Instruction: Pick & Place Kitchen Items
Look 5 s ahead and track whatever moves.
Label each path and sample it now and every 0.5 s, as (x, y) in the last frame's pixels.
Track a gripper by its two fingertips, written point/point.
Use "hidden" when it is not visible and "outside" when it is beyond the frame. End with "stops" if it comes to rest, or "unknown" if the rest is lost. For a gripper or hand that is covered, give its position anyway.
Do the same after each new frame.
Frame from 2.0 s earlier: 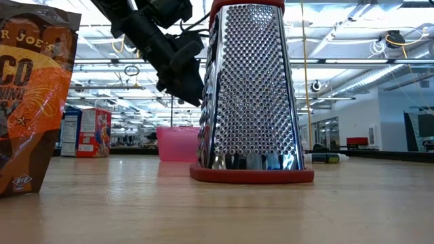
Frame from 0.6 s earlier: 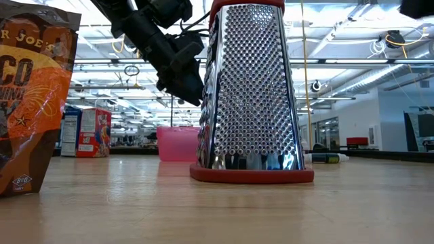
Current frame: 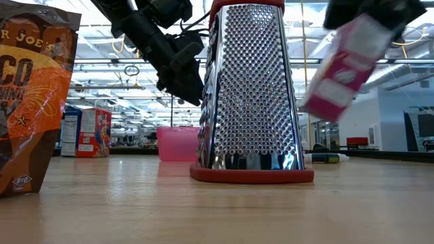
pink and white carton: (347, 68) (271, 71) hidden hidden hidden hidden hidden hidden hidden hidden hidden
robot's left gripper: (200, 104)/(207, 100) (200, 104)/(207, 100) (200, 103)/(207, 100) (199, 104)/(206, 101) (199, 104)/(206, 101) (199, 104)/(206, 101) (199, 104)/(206, 101) (198, 105)/(204, 102) (152, 101)/(165, 102) (110, 96)/(125, 98) (98, 102)/(113, 105)
robot's right gripper: (353, 57)/(353, 57) (292, 63)/(292, 64) (264, 63)/(264, 63) (252, 76)/(252, 76) (251, 99)/(251, 99) (252, 100)/(252, 101) (251, 101)/(252, 104) (246, 100)/(248, 106) (248, 79)/(250, 85) (252, 68)/(252, 75) (256, 78)/(256, 84)

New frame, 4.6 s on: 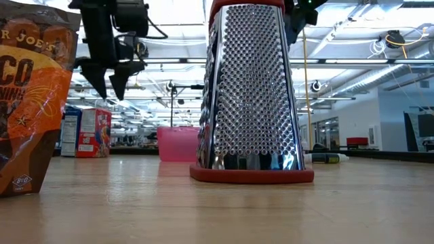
small red cereal box: (94, 133) (94, 133) (94, 133) (99, 130) (110, 123) (137, 120) (163, 116) (190, 113) (202, 117) (206, 123) hidden
robot's left gripper: (106, 99)/(121, 101) (98, 102)/(113, 105) (97, 113)/(111, 119) (102, 118)/(104, 119) (111, 107)/(111, 107) (146, 74)/(146, 74) (171, 83)/(171, 83) (187, 98)/(187, 98) (200, 102)/(200, 102) (207, 100)/(212, 98) (211, 97)/(219, 93)

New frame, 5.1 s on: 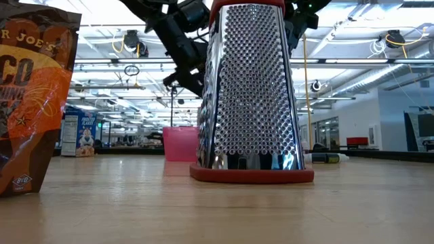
small blue cereal box: (79, 133) (79, 133) (79, 133) (79, 133) (79, 133) (79, 133) (75, 133) (79, 132) (107, 117) (147, 100) (176, 102)
robot's left gripper: (207, 98)/(215, 94) (147, 88)/(154, 88) (101, 79)/(108, 82) (79, 91)/(85, 96) (74, 94)/(87, 104) (73, 101)/(88, 109) (63, 116)/(76, 123) (69, 118)/(73, 120) (100, 101)/(100, 101) (141, 79)/(141, 79) (166, 88)/(167, 88)

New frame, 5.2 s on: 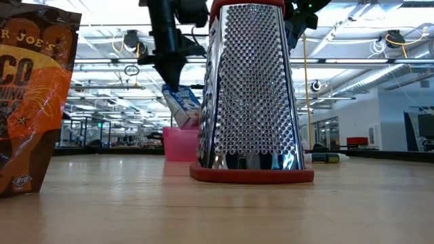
small blue cereal box: (184, 107) (195, 110) (205, 122) (203, 123) (199, 125) stops
dark marker with white cap: (330, 158) (330, 158) (330, 158) (330, 158) (330, 158) (330, 158) (330, 158) (330, 158) (331, 158) (334, 156) (334, 136)
robot's left gripper: (175, 92)/(175, 92) (189, 94)/(190, 94) (190, 93)/(197, 92) (179, 93)/(186, 93) (175, 81)/(181, 81) (179, 76)/(186, 76) (179, 74)/(185, 74) (176, 72)/(181, 74) (174, 72)/(179, 74) (174, 72)/(179, 74) (169, 70)/(174, 73)
robot's right gripper: (256, 78)/(257, 84) (256, 78)/(256, 84) (256, 78)/(257, 84) (280, 79)/(280, 85) (379, 78)/(377, 85) (358, 115)/(354, 119) (342, 139)/(338, 138) (341, 153)/(336, 150) (340, 168)/(335, 164) (343, 174)/(341, 173) (340, 147)/(339, 147)

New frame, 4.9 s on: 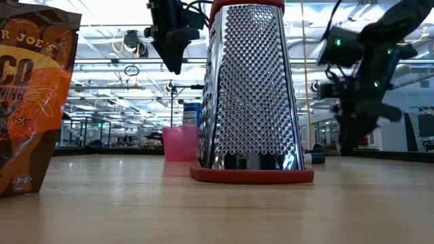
dark marker with white cap: (340, 148) (306, 89) hidden hidden hidden hidden hidden hidden hidden hidden hidden
robot's left gripper: (173, 71)/(177, 73) (170, 66)/(175, 69) (176, 62)/(180, 60) (167, 69)/(171, 67) (168, 70)/(172, 68) (170, 69)/(174, 66) stops
robot's right gripper: (344, 159)/(342, 158) (310, 99)/(310, 99) (267, 82)/(268, 82) (230, 91)/(231, 92) (214, 106)/(216, 107) (205, 112)/(206, 113) (202, 108)/(205, 110) (205, 113)/(209, 115) (220, 99)/(224, 101) (257, 89)/(259, 92) (299, 117)/(302, 119)

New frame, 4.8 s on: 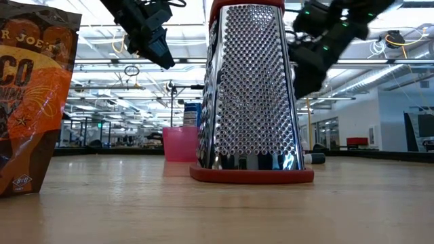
robot's right gripper: (286, 104)/(288, 106) (305, 132)/(308, 133) (307, 140)/(311, 141) (308, 143)/(312, 144) (301, 149)/(306, 150) (300, 155)/(303, 156) (301, 151)/(303, 152) (276, 92)/(277, 94) (240, 84)/(242, 85) (208, 95)/(210, 97) (197, 108)/(199, 110)

